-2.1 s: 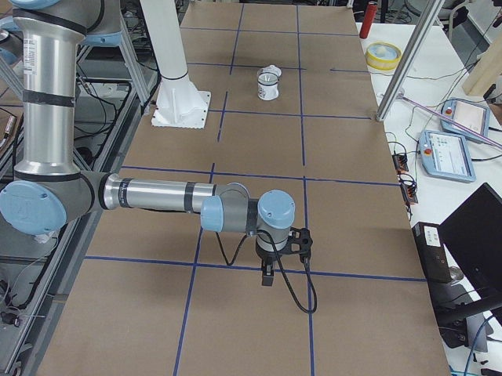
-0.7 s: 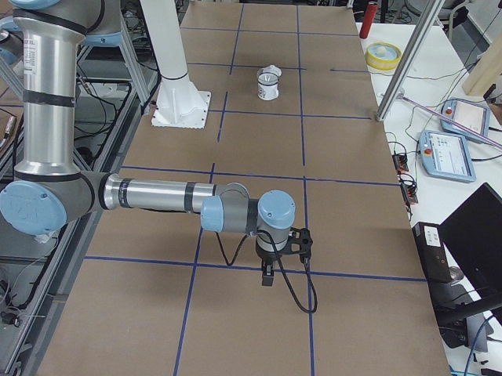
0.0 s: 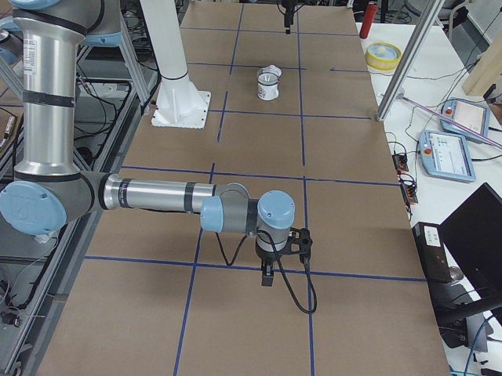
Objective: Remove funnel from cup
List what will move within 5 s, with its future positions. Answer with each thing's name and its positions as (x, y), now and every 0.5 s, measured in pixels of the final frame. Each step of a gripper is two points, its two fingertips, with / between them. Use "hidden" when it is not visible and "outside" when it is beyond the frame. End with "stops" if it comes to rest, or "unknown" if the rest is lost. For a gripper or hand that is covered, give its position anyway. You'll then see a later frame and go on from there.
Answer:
clear glass funnel: (268, 78) (268, 78) (268, 78) (268, 78) (268, 77) (268, 76) (268, 74) (273, 70) (284, 61) (296, 53) (310, 53)
robot's left gripper: (289, 28)/(286, 36) (280, 47)/(278, 55) (271, 62)/(270, 70) (269, 69)/(268, 74) (268, 72)/(267, 76) (268, 74)/(267, 75) (268, 74)/(267, 74) (267, 67)/(267, 67) (276, 47)/(276, 47) (292, 43)/(292, 43) (313, 50)/(313, 50)

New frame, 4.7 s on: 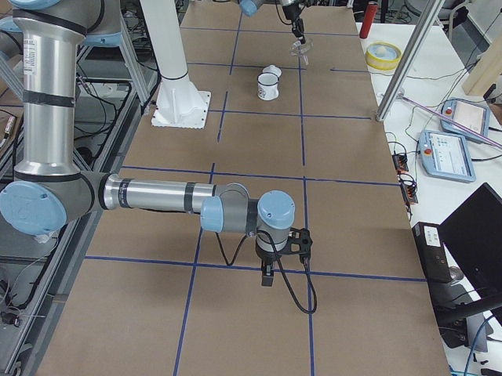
clear glass funnel: (301, 49) (317, 55) (322, 60) (319, 65) (316, 71) stops
robot's left gripper: (302, 46)/(301, 46) (319, 52)/(319, 52) (318, 61)/(318, 61) (313, 68)/(313, 68) (312, 69)/(312, 69) (313, 69)/(313, 70) (313, 69)/(313, 70) (312, 67)/(312, 72) (312, 64)/(311, 72) (307, 58)/(305, 65) (293, 52)/(289, 57)

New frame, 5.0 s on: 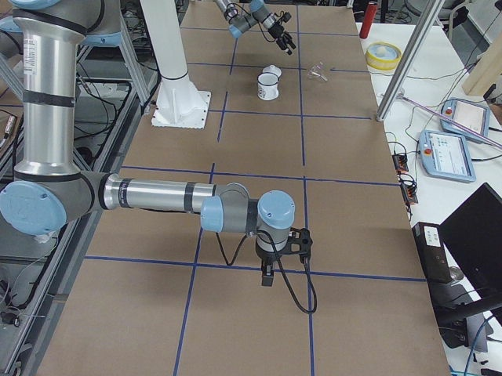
white lid with knob: (272, 71) (272, 71) (272, 71) (272, 71) (272, 71) (272, 71) (272, 71) (272, 71) (272, 71) (271, 66) (270, 61)
robot's left gripper: (293, 52)/(289, 57) (284, 49)/(281, 55) (281, 55)/(280, 63) (282, 60)/(281, 70) (279, 63)/(278, 72) (276, 64)/(275, 72) (272, 67)/(271, 74) (271, 67)/(271, 73) (271, 68)/(271, 73) (271, 69)/(271, 73) (271, 64)/(270, 68)

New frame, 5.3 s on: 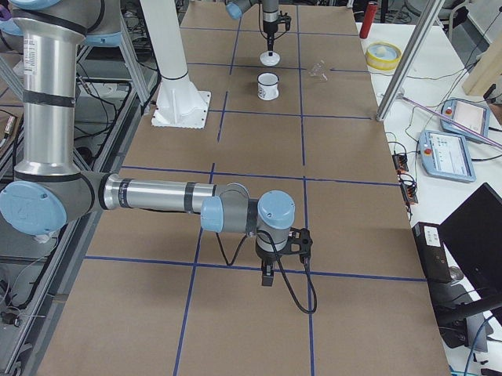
white lid with knob: (270, 58) (268, 58) (267, 62) (268, 72) (268, 74) stops
robot's left gripper: (269, 55)/(269, 58) (268, 47)/(268, 50) (265, 59)/(265, 62) (268, 69)/(269, 73) (269, 71)/(269, 74) (269, 71)/(269, 75) (268, 72)/(268, 75) (268, 71)/(268, 77) (268, 67)/(268, 76) (275, 55)/(275, 63) (301, 28)/(297, 37)

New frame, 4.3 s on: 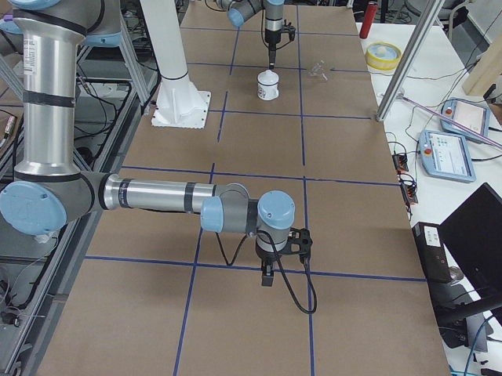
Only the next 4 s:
robot's left gripper: (270, 62)/(270, 71) (291, 40)/(288, 49) (307, 15)/(302, 22) outside/(290, 3) outside stops

